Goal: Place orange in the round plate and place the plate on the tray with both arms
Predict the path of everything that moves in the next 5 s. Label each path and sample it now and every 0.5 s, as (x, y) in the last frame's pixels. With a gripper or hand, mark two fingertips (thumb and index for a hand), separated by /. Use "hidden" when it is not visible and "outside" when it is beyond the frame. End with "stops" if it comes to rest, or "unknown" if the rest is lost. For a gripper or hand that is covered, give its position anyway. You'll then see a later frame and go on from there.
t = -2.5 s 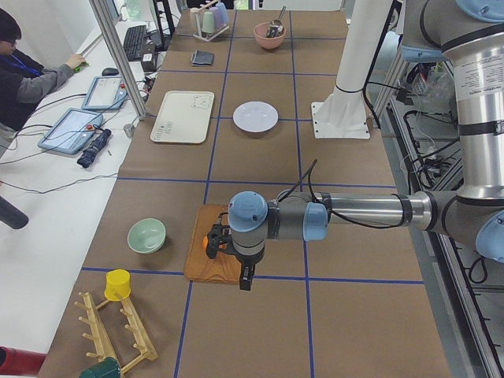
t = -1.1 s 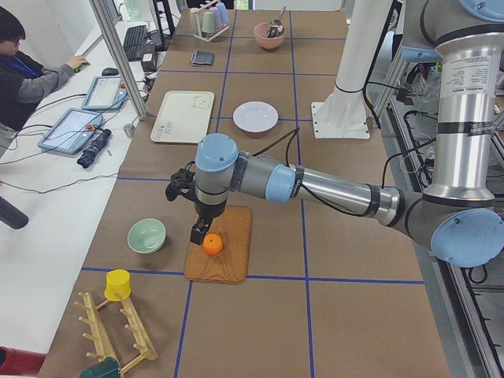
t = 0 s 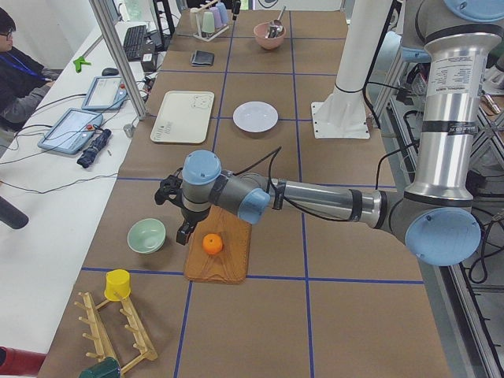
orange: (213, 244) (213, 244) (213, 244) (210, 233) (207, 219) (209, 195) (224, 149) (237, 118) (250, 111) (254, 116) (254, 117)
robot's left gripper: (185, 241)/(199, 218) (199, 244)/(210, 222) (205, 251)/(216, 231) (210, 256)/(220, 237) (209, 245)/(217, 230) (204, 204)/(210, 189) (220, 155)/(222, 142) (243, 121)/(243, 111) (252, 119)/(251, 110) (256, 123)/(256, 114) (245, 117)/(247, 105)
robot's right gripper: (234, 23)/(233, 16) (237, 38)/(238, 33) (239, 39)/(239, 34) (239, 39)/(240, 34) (239, 39)/(240, 34) (239, 39)/(240, 34) (239, 40)/(239, 35) (239, 41)/(239, 37) stops

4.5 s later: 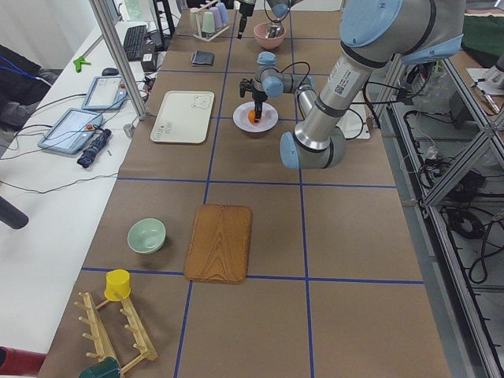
robot's left gripper: (255, 123)/(255, 113) (243, 117)/(245, 105) (205, 144)/(216, 133) (180, 185)/(195, 169) (173, 255)/(186, 230) (187, 279)/(197, 251) (192, 284)/(202, 256) (196, 288)/(206, 260) stops
robot's right gripper: (238, 42)/(239, 37) (237, 44)/(238, 40) (237, 49)/(240, 48) (236, 57)/(241, 58) (239, 64)/(245, 65) (254, 77)/(260, 80) (266, 96)/(273, 98) (268, 106)/(275, 108) (267, 110)/(271, 111) (262, 110)/(265, 110) (261, 113)/(263, 114)

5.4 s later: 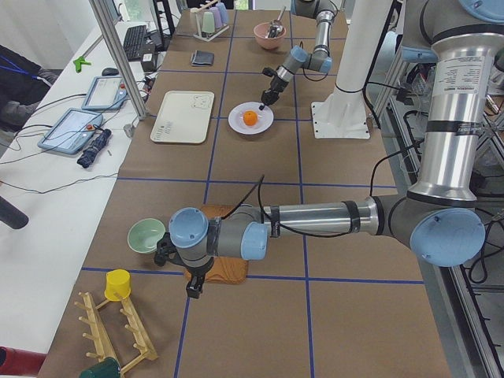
orange: (250, 118) (247, 117) (234, 109) (219, 104) (198, 106) (177, 109) (172, 110) stops
round white plate: (250, 118) (249, 115) (238, 106) (224, 98) (204, 102) (184, 105) (179, 107) (179, 109) stops
robot's left gripper: (199, 291)/(209, 262) (198, 291)/(208, 262) (198, 289)/(207, 260) (203, 282)/(210, 253) (218, 275)/(223, 246) stops
robot's right gripper: (259, 112)/(261, 112) (256, 104)/(257, 104) (247, 94)/(248, 94) (234, 83)/(235, 84) (212, 86)/(213, 86) (194, 96)/(195, 96) (188, 102)/(189, 103) (188, 98)/(195, 103) (200, 95)/(211, 99) (209, 75)/(218, 72) (216, 47)/(219, 40)

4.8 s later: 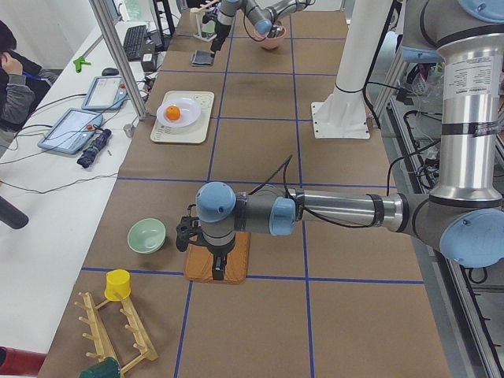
person's hand: (3, 58)/(5, 53) (1, 58)/(2, 52) (1, 59)/(2, 55) (2, 56)/(5, 51) (4, 52)/(9, 46) (13, 50)/(19, 45) (36, 56)/(43, 53) (59, 61)/(66, 61) (75, 65)/(82, 67) (72, 65)/(78, 67) (74, 60)/(75, 55)
robot's right gripper: (212, 58)/(218, 52) (226, 28)/(226, 20) (241, 10)/(238, 1) (245, 9)/(242, 2) (249, 11)/(246, 3) stops

